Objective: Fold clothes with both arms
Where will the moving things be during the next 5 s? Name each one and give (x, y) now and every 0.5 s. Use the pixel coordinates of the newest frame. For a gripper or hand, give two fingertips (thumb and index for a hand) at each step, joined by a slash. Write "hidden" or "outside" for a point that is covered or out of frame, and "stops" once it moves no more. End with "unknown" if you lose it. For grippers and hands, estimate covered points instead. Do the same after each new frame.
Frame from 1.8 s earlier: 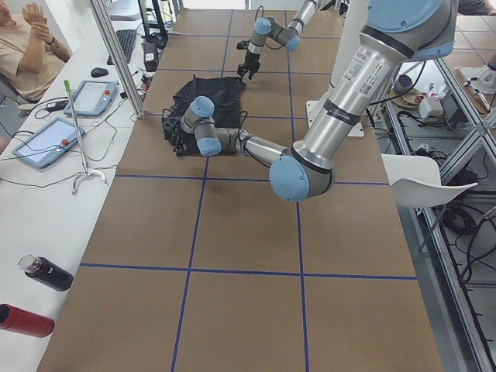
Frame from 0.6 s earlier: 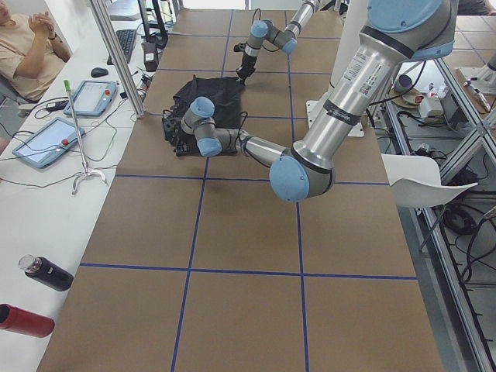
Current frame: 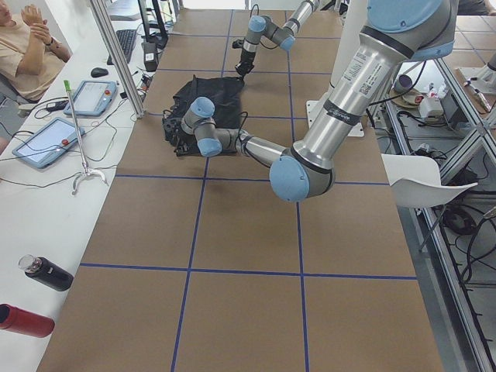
black t-shirt: (208, 115) (223, 109) (238, 103) (251, 98) (256, 98) (261, 99) (263, 99) (263, 99) (263, 99) (254, 102) (240, 108)
hand on the left: (30, 26)/(33, 22) (30, 24)/(32, 20) (30, 22)/(32, 18) (29, 21)/(31, 16) (27, 20)/(30, 13) (25, 19)/(28, 11) (21, 19)/(24, 11) (18, 18)/(22, 10) (17, 16)/(21, 8) stops
hand on the right: (22, 14)/(26, 6) (23, 14)/(26, 7) (24, 15)/(27, 7) (25, 15)/(27, 9) (27, 18)/(26, 14) (30, 20)/(24, 19) (29, 19)/(21, 19) (29, 22)/(20, 22) (31, 27)/(22, 29) stops
robot's left gripper: (176, 151)/(174, 141) (176, 150)/(174, 141) (177, 147)/(175, 138) (180, 142)/(178, 133) (199, 131)/(197, 120) (231, 128)/(228, 116) (248, 137)/(244, 127) (251, 139)/(248, 130) (250, 137)/(249, 135) (233, 133)/(233, 133) (189, 129)/(189, 129)
robot's right gripper: (241, 80)/(241, 80) (251, 70)/(251, 70) (280, 70)/(280, 70) (314, 76)/(314, 76) (319, 78)/(324, 73) (288, 73)/(298, 68) (255, 68)/(266, 66) (248, 68)/(260, 66) (248, 68)/(260, 66) (247, 67)/(260, 65) (245, 65)/(257, 63)

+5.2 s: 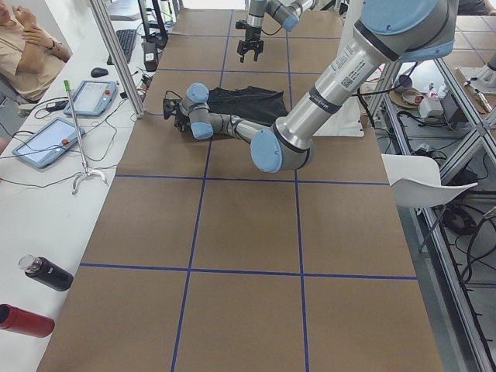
black t-shirt: (235, 109) (231, 111) (227, 113) (224, 115) (224, 115) (224, 115) (224, 115) (225, 114) (228, 113) stops
hand on the left: (15, 15)/(18, 7) (16, 16)/(18, 8) (18, 18)/(17, 10) (19, 20)/(17, 11) (17, 20)/(15, 12) (15, 21)/(14, 13) (12, 21)/(12, 13) stops
hand on the right: (33, 29)/(22, 31) (31, 26)/(21, 27) (30, 23)/(19, 24) (29, 24)/(19, 25) (31, 38)/(20, 42) (30, 39)/(19, 42) (29, 39)/(17, 43) (29, 39)/(17, 43) (31, 39)/(21, 42) stops
robot's left gripper: (180, 126)/(180, 126) (166, 121)/(166, 121) (170, 126)/(172, 113) (180, 134)/(181, 120) (195, 138)/(195, 123) (198, 139)/(198, 125) stops
robot's right gripper: (243, 63)/(255, 62) (238, 62)/(251, 61) (244, 74)/(255, 72) (268, 90)/(269, 82) (274, 96)/(270, 91) (274, 100)/(271, 98) (274, 100)/(272, 98) (275, 101)/(271, 97) (272, 95)/(272, 95) (277, 90)/(277, 90) (278, 90)/(278, 90)

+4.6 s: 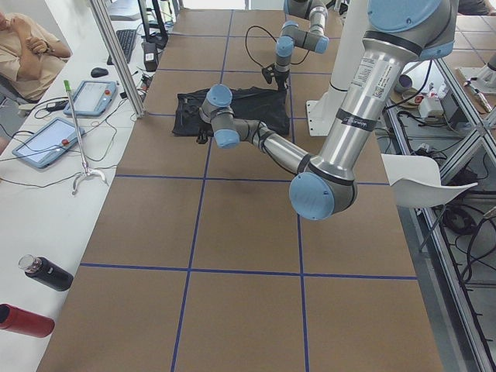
hand on the right: (34, 39)/(26, 41) (31, 41)/(22, 44) (29, 43)/(17, 47) (28, 44)/(16, 48) (29, 44)/(17, 48) stops
robot's right gripper: (280, 91)/(280, 91) (277, 90)/(277, 89) (275, 94)/(274, 86) (271, 96)/(277, 90) (271, 96)/(279, 91) (271, 96)/(279, 91) (272, 96)/(280, 91) (273, 97)/(281, 91) stops

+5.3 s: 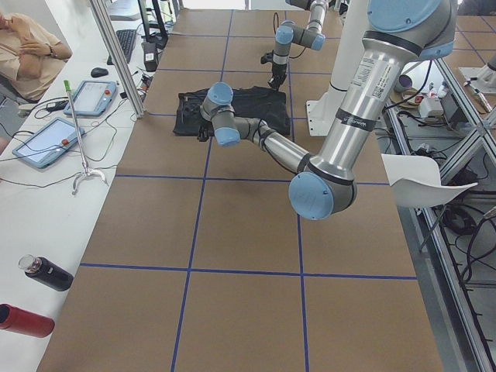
hand on the left: (9, 23)/(8, 16) (8, 23)/(7, 17) (8, 23)/(6, 17) (9, 23)/(8, 16) (11, 23)/(10, 15) (13, 29)/(13, 21) (19, 51)/(18, 43) (26, 42)/(28, 33) (33, 32)/(38, 23) (35, 26)/(41, 16) (27, 24)/(31, 12)
hand on the right: (30, 43)/(19, 45) (28, 42)/(17, 45) (26, 42)/(14, 44) (26, 43)/(14, 46) (26, 44)/(14, 48) (26, 42)/(13, 47) (24, 34)/(13, 37) (31, 32)/(25, 31) (37, 30)/(38, 24) (39, 27)/(43, 18) (34, 23)/(35, 13)
robot's left gripper: (200, 136)/(199, 122) (221, 124)/(215, 109) (255, 125)/(248, 113) (278, 134)/(271, 123) (286, 138)/(279, 126) (288, 135)/(282, 126) (288, 134)/(284, 127) (289, 129)/(289, 129) (290, 120)/(290, 120) (296, 102)/(296, 102) (266, 92)/(265, 92)
robot's right gripper: (276, 93)/(276, 93) (278, 91)/(279, 91) (279, 90)/(280, 90) (278, 90)/(279, 89) (278, 90)/(279, 89) (278, 90)/(279, 89) (278, 90)/(279, 90) (278, 90)/(279, 90) (279, 88)/(280, 88) (284, 77)/(285, 77) (261, 67)/(262, 67)

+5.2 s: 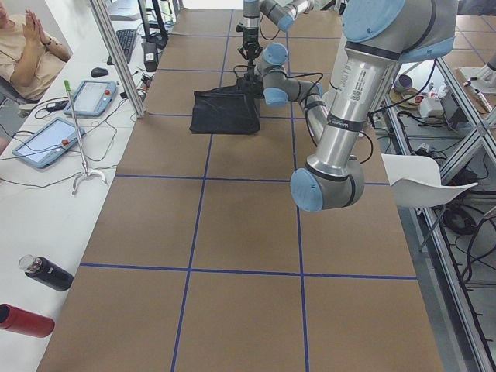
black t-shirt: (227, 108) (224, 108) (221, 109) stops
hand on the left: (25, 24)/(28, 11) (28, 23)/(31, 9) (30, 21)/(34, 7) (33, 19)/(38, 6) (35, 23)/(41, 13) (31, 25)/(38, 16) (29, 25)/(36, 15) (35, 24)/(41, 12) (36, 23)/(42, 10) (30, 22)/(36, 9) (24, 21)/(30, 8)
hand on the right: (33, 22)/(32, 12) (34, 21)/(35, 10) (36, 20)/(37, 8) (38, 19)/(40, 6) (35, 17)/(36, 6) (32, 17)/(30, 8) (33, 19)/(30, 10) (40, 22)/(41, 11) (41, 22)/(44, 10) (37, 19)/(37, 7) (33, 16)/(31, 3)
robot's left gripper: (252, 93)/(251, 93) (218, 102)/(218, 102) (196, 110)/(196, 109) (172, 118)/(167, 107) (173, 120)/(165, 101) (184, 136)/(185, 117) (174, 180)/(186, 163) (163, 215)/(182, 197) (181, 214)/(199, 194) (190, 221)/(207, 200) (197, 233)/(212, 210)
robot's right gripper: (252, 67)/(253, 67) (229, 74)/(230, 74) (211, 82)/(212, 81) (188, 75)/(198, 74) (182, 70)/(197, 67) (192, 57)/(203, 52) (210, 27)/(214, 21) (230, 7)/(229, 0) (239, 1)/outside stops

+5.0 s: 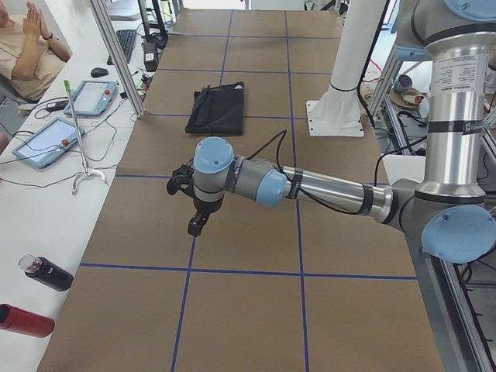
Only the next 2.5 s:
robot's left gripper: (197, 232)/(212, 210) (199, 225)/(215, 203) (196, 218)/(212, 196) (196, 217)/(212, 195) (197, 219)/(213, 197) (200, 213)/(216, 191)

